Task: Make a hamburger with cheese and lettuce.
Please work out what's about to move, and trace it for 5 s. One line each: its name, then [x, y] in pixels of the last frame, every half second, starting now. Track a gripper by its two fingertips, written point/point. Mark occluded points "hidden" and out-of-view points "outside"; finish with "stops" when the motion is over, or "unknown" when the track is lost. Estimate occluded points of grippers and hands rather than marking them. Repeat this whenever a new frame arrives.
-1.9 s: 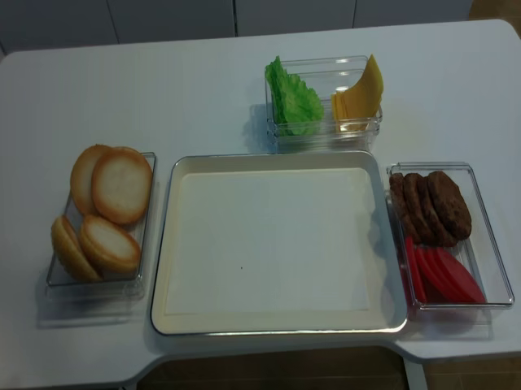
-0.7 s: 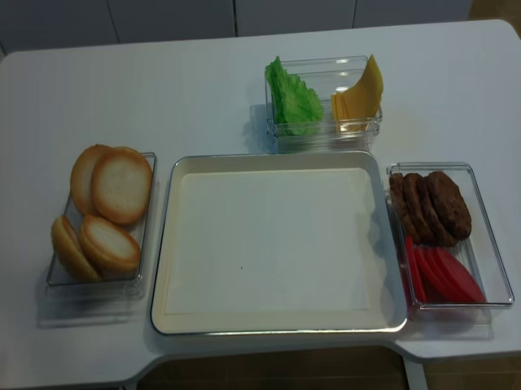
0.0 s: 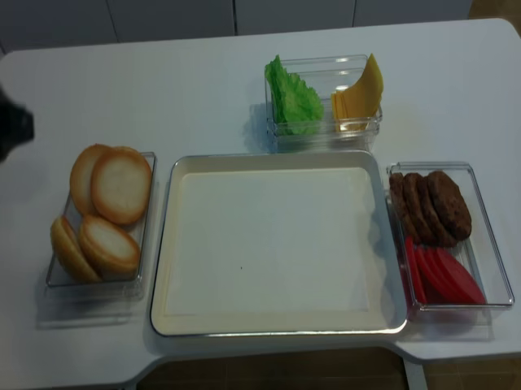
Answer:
black robot gripper: [32, 139]/[2, 160] [52, 131]/[22, 142] [70, 132]/[41, 136] [85, 146]/[59, 146] [94, 155]/[71, 153] [96, 157]/[76, 155] [98, 159]/[81, 157] [98, 160]/[82, 157] [95, 162]/[80, 159] [95, 166]/[86, 163] [95, 167]/[88, 166]

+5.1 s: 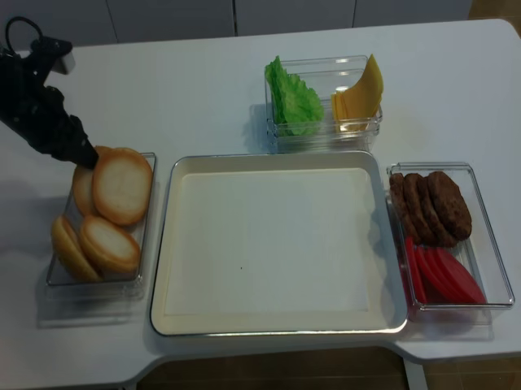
bottom bun slice: [97, 182] [99, 181] [97, 173] [91, 155] [101, 137] [137, 128] [172, 118] [213, 129] [248, 168] [262, 190] [266, 205]
black robot gripper: [94, 167]/[89, 167] [94, 167]/[89, 166] [89, 156]/[84, 156] [79, 137]/[74, 136] [86, 118]/[81, 117] [121, 107]/[115, 106] [156, 95]/[150, 95] [196, 106]/[191, 105] [232, 146]/[227, 145] [248, 171]/[242, 170] [251, 187]/[245, 187]

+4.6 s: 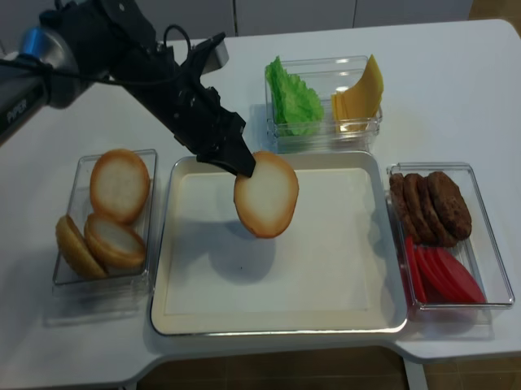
bottom bun slice: [265, 194] [266, 208] [267, 221] [266, 226] stops
black robot gripper: [251, 175]/[245, 175] [251, 190]/[245, 190] [251, 204]/[245, 205] [253, 207]/[243, 209] [258, 205]/[237, 211] [258, 199]/[237, 204] [250, 180]/[231, 181] [220, 159]/[190, 152] [166, 135]/[131, 126] [105, 136]/[64, 127] [34, 204]/[0, 200]

